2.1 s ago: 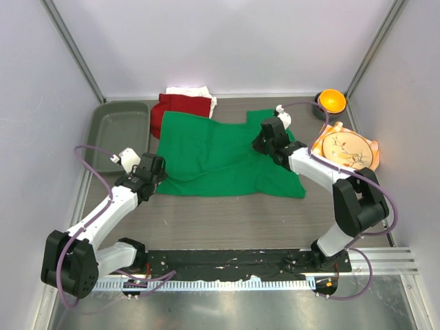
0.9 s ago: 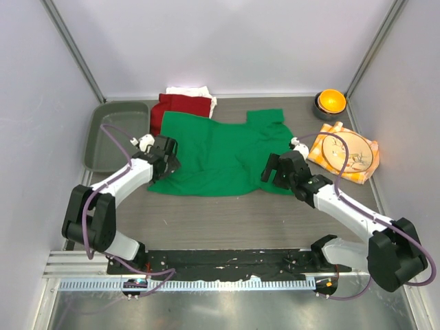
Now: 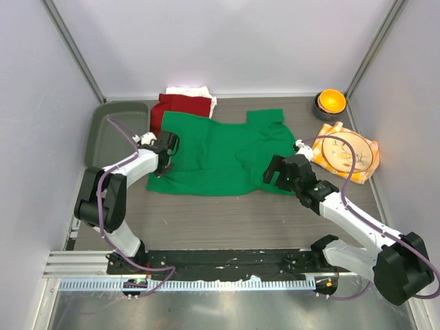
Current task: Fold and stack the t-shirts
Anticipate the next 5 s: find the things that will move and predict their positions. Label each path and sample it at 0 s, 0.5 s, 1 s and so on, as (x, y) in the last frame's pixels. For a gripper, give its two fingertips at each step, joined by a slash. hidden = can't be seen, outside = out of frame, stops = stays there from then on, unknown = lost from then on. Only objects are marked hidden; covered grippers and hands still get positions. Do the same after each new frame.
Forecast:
robot's left gripper: (162, 172)/(162, 172) (158, 174)/(158, 173) (154, 172)/(155, 171) (141, 180)/(160, 167) (150, 176)/(170, 162) (160, 181)/(179, 168) (156, 188)/(174, 174) (160, 207)/(179, 193) (161, 192)/(182, 180) (177, 179)/(199, 171) (182, 185)/(202, 177)
robot's right gripper: (264, 174)/(286, 180) (267, 182)/(288, 187) (273, 185)/(294, 191) (279, 186)/(301, 194) (267, 170)/(288, 177) (258, 166)/(278, 172) (261, 180)/(281, 186) (269, 191)/(289, 198) (275, 177)/(295, 184) (271, 175)/(291, 181) (272, 178)/(292, 184)

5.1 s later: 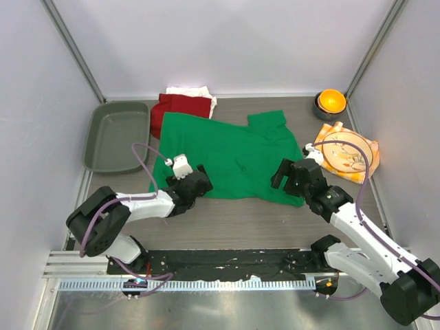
green t-shirt: (228, 159) (236, 168) (232, 184) (232, 189) (233, 192) stops
robot's left gripper: (186, 189)/(207, 181) (204, 212)/(226, 206) (192, 237)/(216, 232) (175, 201)/(200, 191) (152, 188)/(178, 178) (153, 185)/(177, 175) (158, 176)/(180, 165) (167, 164)/(187, 153) (155, 169)/(171, 158) (158, 168)/(167, 163) (160, 166)/(160, 166)
robot's right gripper: (272, 179)/(293, 185) (274, 178)/(295, 184) (271, 182)/(292, 187) (253, 176)/(273, 180) (255, 187)/(275, 192) (272, 199)/(294, 207) (265, 167)/(287, 174) (265, 119)/(284, 130) (263, 115)/(281, 125) (262, 118)/(281, 128) (259, 118)/(277, 127)

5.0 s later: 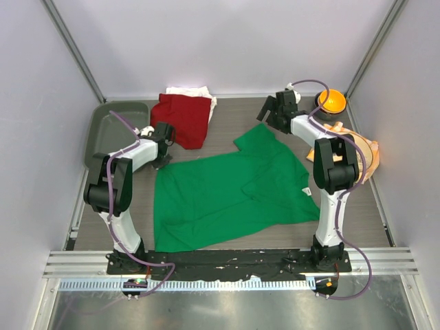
green t-shirt: (235, 194) (235, 194) (235, 194) (235, 194) (235, 194) (235, 193) (233, 190) (229, 187) (227, 188) (226, 196) (226, 197)
robot's left gripper: (160, 166)/(160, 166) (160, 166)/(160, 166) (160, 166)/(160, 166) (160, 166)/(160, 166) (160, 166)/(160, 166) (160, 166)/(160, 166) (160, 143)/(160, 143) (157, 150)/(157, 150) (148, 163)/(148, 163) (155, 183)/(155, 183) (156, 184)/(156, 184)
robot's right gripper: (259, 119)/(277, 127) (258, 119)/(271, 125) (257, 122)/(265, 125) (258, 124)/(262, 126) (255, 125)/(262, 127) (261, 127)/(261, 128) (274, 128)/(274, 128) (291, 117)/(291, 117) (298, 136)/(298, 136) (300, 163)/(300, 163) (291, 181)/(291, 181)

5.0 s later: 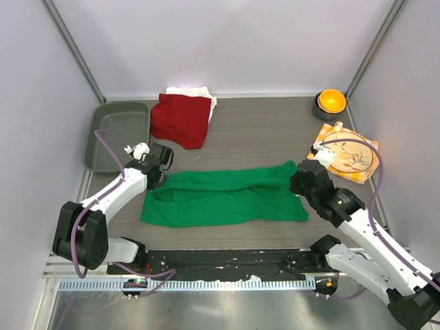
robot's left gripper: (156, 184)/(156, 184) (147, 192)/(168, 178) (146, 182)/(166, 169) stops
robot's right gripper: (292, 179)/(292, 179) (274, 193)/(298, 198) (261, 181)/(279, 183) (258, 180)/(268, 181) (261, 183)/(261, 183) (253, 192)/(254, 192) (245, 195)/(269, 192) (255, 190)/(278, 189) (252, 206)/(275, 204) (247, 224)/(271, 220) (266, 175)/(289, 181)

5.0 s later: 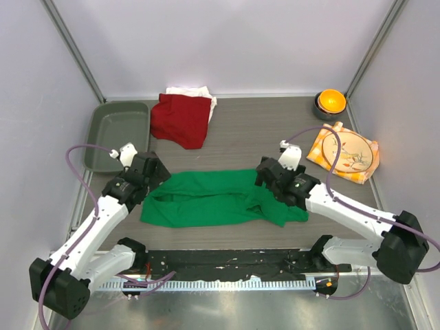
green t-shirt: (226, 197) (226, 197) (223, 182) (227, 167) (231, 155) (232, 154) (234, 159) stops
robot's left gripper: (144, 186)/(164, 172) (147, 180)/(169, 167) (147, 180)/(169, 168) (159, 188)/(180, 177) (177, 177)/(196, 167) (191, 176)/(209, 168) (199, 208)/(219, 201) (237, 217)/(260, 215) (224, 198)/(250, 198) (198, 189)/(222, 188) (197, 197)/(219, 195)
robot's right gripper: (262, 177)/(287, 183) (253, 177)/(275, 183) (251, 143)/(270, 153) (241, 104)/(257, 114) (251, 96)/(270, 105) (264, 98)/(284, 107) (270, 123)/(292, 130) (277, 138)/(300, 144) (274, 144)/(297, 150) (273, 149)/(295, 154) (273, 150)/(295, 155)

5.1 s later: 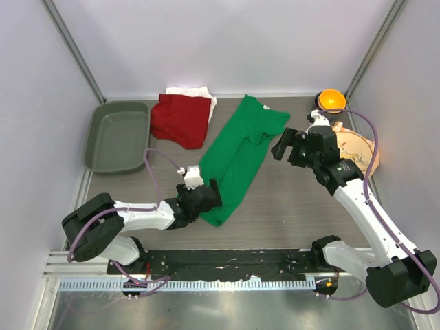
green t-shirt: (233, 159) (244, 165) (252, 175) stops
robot's left gripper: (197, 198)/(219, 195) (215, 216)/(237, 213) (244, 228)/(267, 232) (218, 214)/(244, 217) (178, 214)/(202, 211) (175, 216)/(198, 213) (175, 217)/(199, 214) (176, 217)/(200, 214) (177, 217)/(200, 214) (175, 218)/(199, 215) (190, 215)/(214, 216)
robot's right gripper: (273, 150)/(295, 155) (272, 150)/(295, 155) (271, 152)/(294, 157) (251, 184)/(273, 185) (241, 211)/(260, 210) (239, 214)/(258, 214) (244, 220)/(260, 219) (249, 220)/(254, 220) (242, 222)/(242, 222) (229, 210)/(243, 208) (252, 220)/(265, 219)

